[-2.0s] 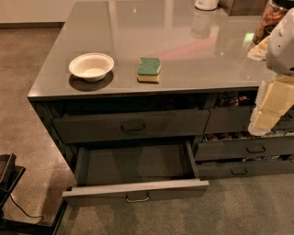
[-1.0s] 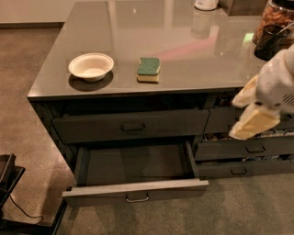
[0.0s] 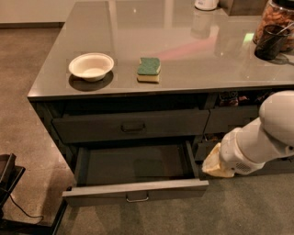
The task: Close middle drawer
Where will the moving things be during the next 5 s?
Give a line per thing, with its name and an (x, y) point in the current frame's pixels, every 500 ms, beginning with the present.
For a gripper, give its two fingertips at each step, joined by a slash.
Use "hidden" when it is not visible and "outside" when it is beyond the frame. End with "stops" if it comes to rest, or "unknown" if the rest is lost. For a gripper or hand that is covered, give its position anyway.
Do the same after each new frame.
white robot gripper with yellow fingers: (204, 166)/(204, 170) (205, 170)/(205, 174) (205, 188)/(205, 193) (198, 204)/(198, 208) (192, 212)/(192, 215) (188, 211)/(188, 215) (183, 210)/(183, 214) (175, 207)/(175, 210) (170, 203)/(170, 207) (168, 198)/(168, 201) (166, 193)/(166, 196)

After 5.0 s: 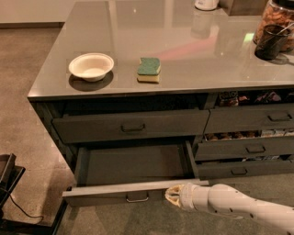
dark gray drawer with metal handle: (136, 173) (135, 171) (135, 170) (135, 165) (134, 159) (134, 154) (134, 148) (134, 147) stops
white robot gripper with yellow fingers: (166, 193)/(166, 196) (165, 191)/(165, 194) (165, 190)/(165, 193) (164, 183)/(164, 186) (162, 176)/(162, 179) (159, 170)/(159, 173) (157, 163)/(157, 166) (157, 165)/(157, 167) (158, 166)/(158, 169) (159, 170)/(159, 173) (161, 177)/(161, 180)

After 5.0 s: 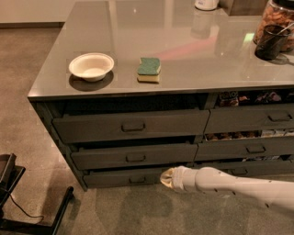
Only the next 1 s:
white robot gripper with yellow fingers: (161, 177)/(161, 180) (161, 175)/(160, 183) (163, 167)/(158, 189)

